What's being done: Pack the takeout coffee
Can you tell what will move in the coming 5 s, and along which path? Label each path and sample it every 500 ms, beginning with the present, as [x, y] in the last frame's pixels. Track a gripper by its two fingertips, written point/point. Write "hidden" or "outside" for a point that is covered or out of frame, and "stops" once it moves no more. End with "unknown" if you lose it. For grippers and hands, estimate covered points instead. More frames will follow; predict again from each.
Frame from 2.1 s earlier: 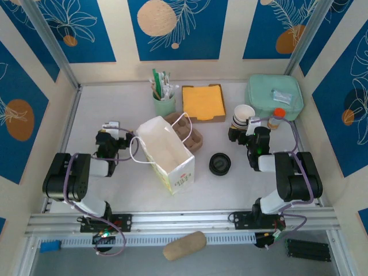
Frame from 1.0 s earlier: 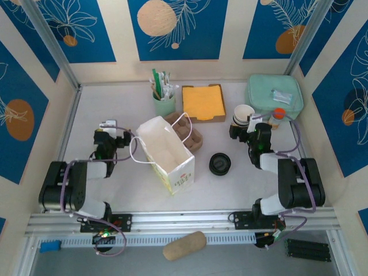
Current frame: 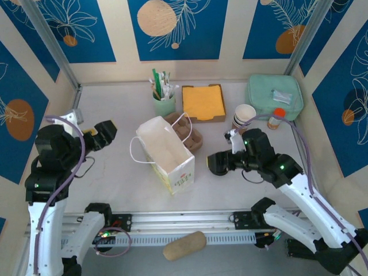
white printed paper bag: [166, 155] [165, 155] [163, 155] [144, 142] [126, 129] [116, 120] [105, 112] stops
robot's left gripper: [95, 129]/[113, 122] [123, 140]/[137, 136] [122, 138]/[129, 137] [106, 137]/[127, 132] [94, 134]/[118, 127] [93, 129]/[117, 122] [97, 123]/[121, 117] [116, 118]/[138, 114] [153, 122]/[173, 122] [166, 124]/[185, 123] [168, 124]/[186, 123]
robot's right gripper: [208, 159]/[222, 155] [200, 193]/[213, 187] [184, 183]/[197, 176] [166, 167]/[177, 161] [148, 146]/[159, 143] [130, 125]/[141, 123] [139, 122]/[150, 119] [187, 118]/[199, 118] [229, 106]/[240, 108] [232, 110]/[241, 110] [234, 113]/[240, 113]

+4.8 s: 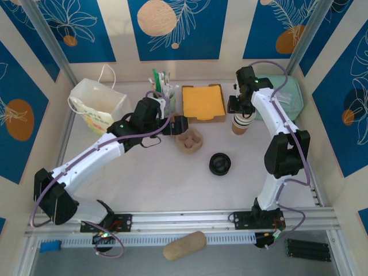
dark paper coffee cup: [244, 117] [244, 117] [243, 116] [242, 115] [237, 115] [235, 114] [234, 108] hidden hidden hidden hidden
stack of paper cups: [243, 121] [243, 121] [241, 120] [239, 118] [235, 119] stops
robot's left gripper: [167, 124]/[186, 123] [168, 124]/[186, 123] [168, 125]/[186, 124] [168, 126]/[186, 125] [167, 126]/[186, 125] [167, 127]/[186, 126] [167, 127]/[186, 126] [156, 132]/[175, 131] [136, 141]/[156, 139] [136, 146]/[155, 144] [136, 148]/[155, 145]
robot's right gripper: [233, 112]/[241, 112] [236, 113]/[239, 113] [237, 114]/[237, 114] [237, 109]/[237, 109] [233, 108]/[234, 108] [229, 110]/[230, 109] [229, 97]/[229, 97] [205, 109]/[206, 109] [188, 163]/[188, 163] [184, 171]/[185, 170] [183, 173]/[184, 172]

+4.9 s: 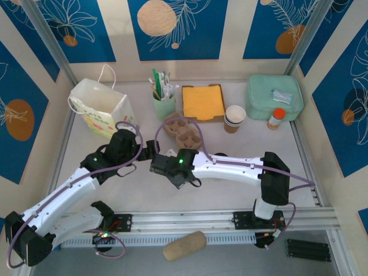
black cup lid: [220, 163] hidden [220, 163] [220, 163] [220, 163] [220, 163] [220, 163] [222, 162] [223, 160] [221, 151] [208, 128]
robot's left gripper: [136, 148]/[155, 145] [136, 148]/[155, 145] [140, 144]/[159, 142] [157, 147]/[176, 148] [158, 146]/[178, 147] [158, 146]/[178, 147] [159, 145]/[178, 146] [159, 145]/[178, 146] [159, 145]/[178, 146] [159, 145]/[179, 146] [162, 128]/[180, 126]
robot's right gripper: [183, 172]/[184, 172] [179, 176]/[186, 169] [199, 152]/[209, 150] [206, 160]/[213, 160] [208, 166]/[215, 165] [211, 165]/[215, 164] [211, 165]/[215, 164] [213, 164]/[215, 164] [215, 164]/[215, 164] [216, 157]/[216, 157] [202, 123]/[203, 124]

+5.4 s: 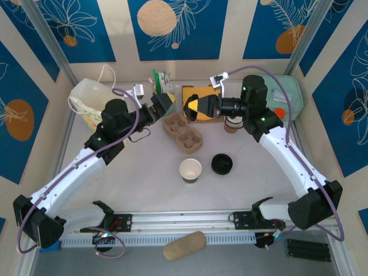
black cup lid: [191, 108] [183, 104] [175, 104] [174, 104] [174, 105] [174, 105] [174, 105] [174, 105] [175, 106] [174, 117] [181, 143]
robot's left gripper: [165, 106]/[173, 97] [167, 102]/[168, 91] [170, 102]/[168, 91] [173, 104]/[171, 94] [175, 104]/[174, 95] [175, 104]/[174, 95] [176, 106]/[173, 96] [175, 105]/[174, 96] [175, 105]/[174, 98] [169, 114]/[174, 109] [177, 141]/[189, 144]
robot's right gripper: [190, 105]/[190, 105] [180, 105]/[180, 105] [176, 105]/[176, 105] [175, 105]/[175, 105] [175, 105]/[175, 105] [175, 106]/[175, 106] [175, 105]/[175, 105] [175, 105]/[175, 105] [177, 105]/[176, 104] [197, 111]/[199, 111] [203, 139]/[211, 139]

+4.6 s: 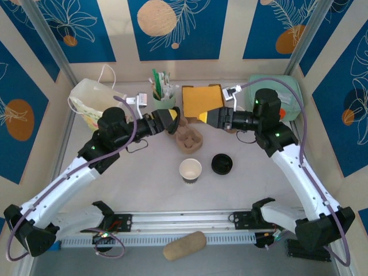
black cup lid: [174, 120] [182, 148] [189, 166] [191, 167] stops
robot's left gripper: [169, 116]/[175, 113] [179, 147]/[192, 151] [181, 159]/[195, 166] [185, 159]/[198, 168] [186, 160]/[200, 169] [186, 160]/[200, 169] [185, 160]/[201, 170] [184, 159]/[203, 171] [176, 149]/[197, 157] [160, 165]/[179, 167] [164, 165]/[182, 166]
robot's right gripper: [200, 116]/[203, 116] [205, 145]/[214, 145] [211, 154]/[221, 155] [212, 158]/[221, 159] [211, 158]/[221, 160] [212, 158]/[221, 160] [212, 158]/[221, 159] [211, 158]/[221, 160] [210, 158]/[219, 160] [200, 165]/[209, 165] [199, 166]/[209, 165]

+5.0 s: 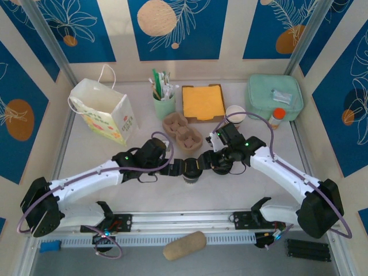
robot's right gripper: [199, 166]/[209, 165] [199, 166]/[209, 165] [198, 165]/[208, 165] [198, 165]/[208, 165] [198, 166]/[206, 166] [197, 160]/[207, 161] [205, 168]/[212, 169] [202, 173]/[210, 173] [201, 173]/[208, 174] [201, 170]/[208, 171] [196, 162]/[206, 162]

